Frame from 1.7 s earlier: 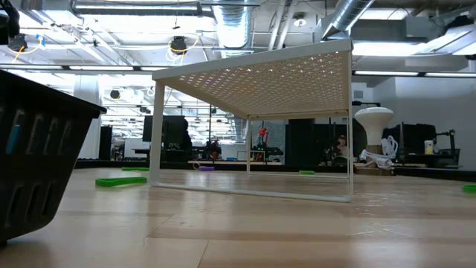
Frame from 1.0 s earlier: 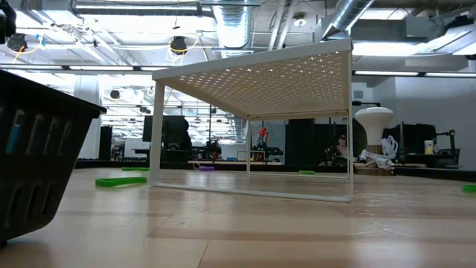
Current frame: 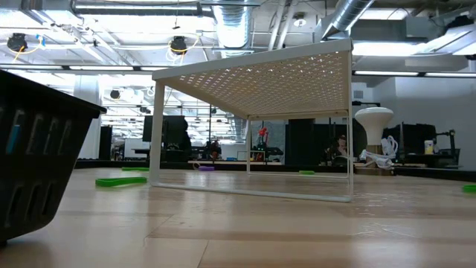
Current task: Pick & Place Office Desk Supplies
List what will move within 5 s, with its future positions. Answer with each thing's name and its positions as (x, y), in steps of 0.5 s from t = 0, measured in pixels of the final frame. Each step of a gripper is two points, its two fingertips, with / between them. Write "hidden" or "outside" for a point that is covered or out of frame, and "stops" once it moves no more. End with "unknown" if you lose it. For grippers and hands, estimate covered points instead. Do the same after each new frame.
robot's left gripper: outside outside (197, 35)/(203, 22) (201, 96)/(211, 87) (199, 131)/(212, 122) (199, 127)/(209, 118) (197, 135)/(207, 128) (200, 146)/(209, 139) (201, 146)/(211, 139) (196, 152)/(205, 145) (192, 155)/(202, 149)

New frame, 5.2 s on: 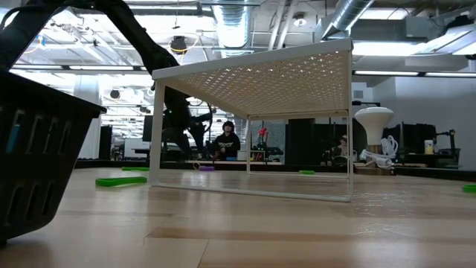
black plastic basket: (36, 153) (36, 100) (39, 106) (40, 111) (41, 116) (44, 121) (47, 122) (51, 146) (61, 157) (65, 156) (65, 156)
purple coil keychain: (205, 168) (205, 168) (205, 168) (205, 168) (205, 168) (205, 168) (206, 168) (212, 167) (208, 160) (200, 144) (195, 120)
robot's left gripper: (191, 156)/(201, 150) (190, 162)/(197, 158) (190, 161)/(197, 158) (192, 165)/(199, 161) (191, 164)/(198, 161) (192, 164)/(198, 161) (197, 162)/(197, 162) (204, 160)/(204, 160) (201, 150)/(201, 150) (201, 133)/(201, 133) (195, 104)/(195, 104)

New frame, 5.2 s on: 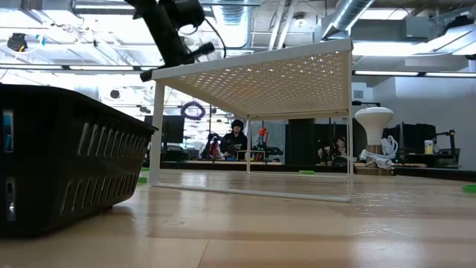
purple coil keychain: (193, 109) (212, 71) (226, 39) hidden hidden hidden hidden hidden hidden hidden hidden
robot's left gripper: (194, 95)/(194, 95) (204, 58)/(204, 58) outside outside outside outside outside outside outside outside outside

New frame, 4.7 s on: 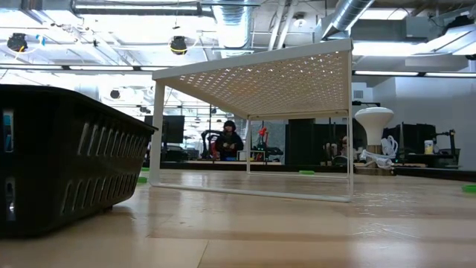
black plastic basket: (65, 156) (65, 156) (65, 156) (65, 156) (65, 156) (65, 156) (64, 156) (60, 156) (55, 155) (51, 155) (49, 155)
robot's left gripper: outside outside outside outside outside (96, 41)/(96, 41) (95, 118)/(95, 118) (69, 138)/(69, 138) (50, 126)/(50, 126) (21, 113)/(21, 113) (97, 95)/(97, 95)

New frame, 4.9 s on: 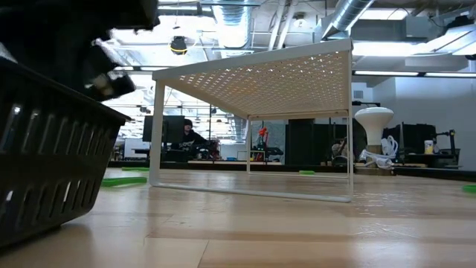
robot's left gripper: (63, 114)/(63, 114) (155, 15)/(155, 15) (140, 13)/(140, 13) (155, 6)/(155, 6) (156, 4)/(156, 4) (157, 3)/(157, 3) (157, 1)/(157, 1) outside outside outside outside
robot's right gripper: outside outside outside/(389, 5) (315, 17)/(319, 23) (295, 88)/(300, 91) (300, 102)/(304, 104) (296, 95)/(299, 97) (300, 94)/(309, 99) (306, 105)/(308, 106) (329, 83)/(329, 83) (462, 42)/(462, 42)

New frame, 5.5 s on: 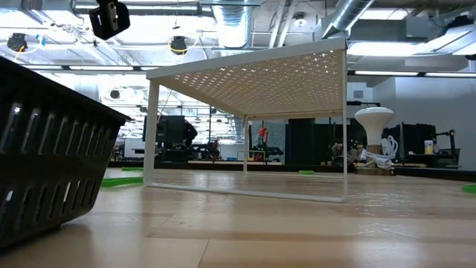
robot's right gripper: outside outside outside outside outside (374, 38)/(385, 50) (257, 15)/(265, 29) outside (224, 25)/(238, 38) (234, 51)/(248, 61) (239, 61)/(253, 69)

